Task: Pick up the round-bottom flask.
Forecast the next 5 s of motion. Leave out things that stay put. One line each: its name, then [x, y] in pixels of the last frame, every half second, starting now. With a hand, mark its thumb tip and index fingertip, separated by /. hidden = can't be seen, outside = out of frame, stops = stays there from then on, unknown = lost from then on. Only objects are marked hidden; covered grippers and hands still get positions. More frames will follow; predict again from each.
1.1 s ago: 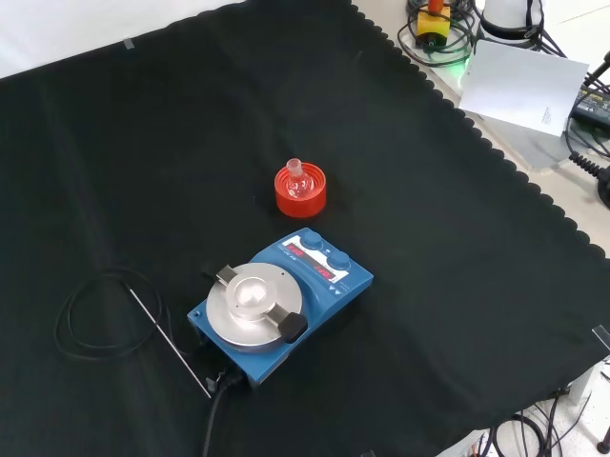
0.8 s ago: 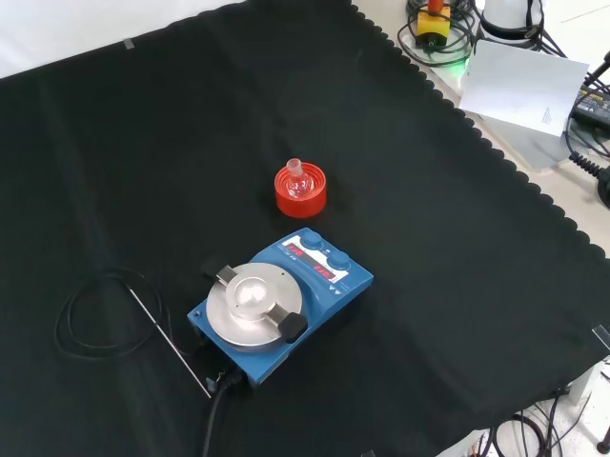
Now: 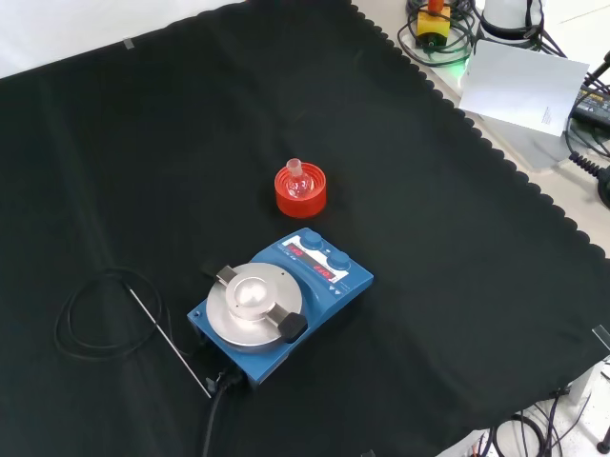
five-fingered robot hand: outside outside [271, 25]/[227, 21] [288, 78]/[244, 71] [306, 114]/[255, 108] [313, 141]/[260, 137] [311, 157]/[258, 153] [309, 164]/[258, 163] [308, 167]/[262, 167] [309, 169]/[267, 169] [312, 172]/[274, 172]

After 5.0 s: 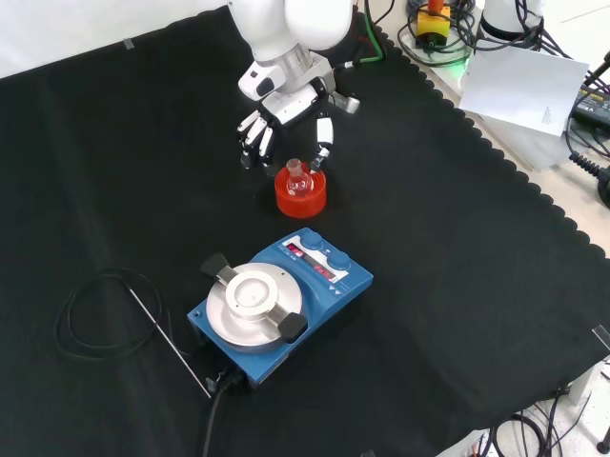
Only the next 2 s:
round-bottom glass flask: [299, 181] [298, 180] [297, 179] [294, 172] [292, 166]
five-fingered robot hand: [312, 172]/[274, 172] [311, 172]/[278, 171] [311, 172]/[283, 169] [309, 166]/[283, 160] [307, 160]/[280, 152]

